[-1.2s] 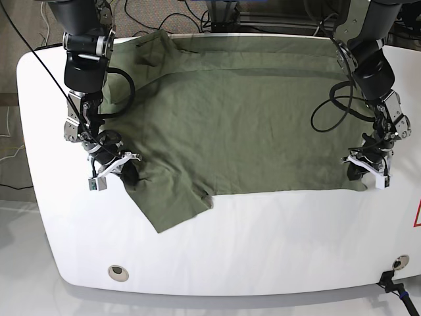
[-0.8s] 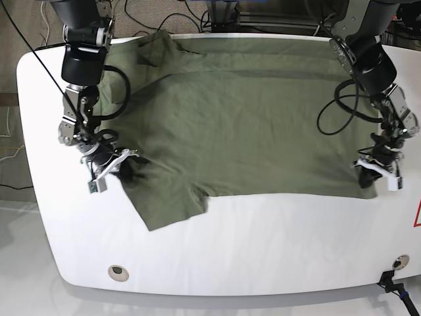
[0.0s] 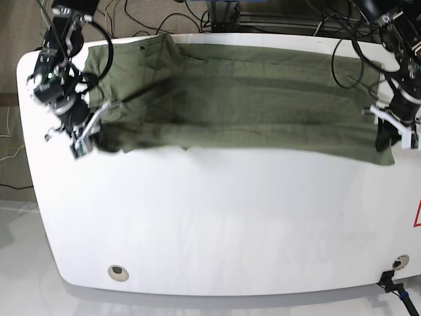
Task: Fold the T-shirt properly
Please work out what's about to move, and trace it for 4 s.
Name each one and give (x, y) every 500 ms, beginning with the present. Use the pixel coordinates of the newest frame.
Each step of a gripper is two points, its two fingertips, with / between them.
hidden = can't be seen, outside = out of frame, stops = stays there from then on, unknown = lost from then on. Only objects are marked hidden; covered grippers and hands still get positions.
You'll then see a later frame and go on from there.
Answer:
olive green T-shirt: (237, 97) (234, 89) (231, 81) (228, 78) (228, 78) (228, 78) (228, 80) (230, 90) (229, 110)
robot's left gripper: (381, 151)/(381, 151) (385, 121)/(385, 121) (379, 90)/(379, 90) (403, 100)/(374, 94) (389, 112)/(358, 108) (358, 104)/(328, 98) (336, 93)/(336, 92) (338, 106)/(337, 106) (341, 128)/(341, 128)
robot's right gripper: (103, 151)/(102, 152) (102, 102)/(102, 102) (110, 81)/(108, 82) (102, 78)/(85, 84) (119, 98)/(102, 105) (138, 91)/(123, 97) (136, 80)/(136, 80) (143, 93)/(143, 93) (138, 122)/(138, 122)

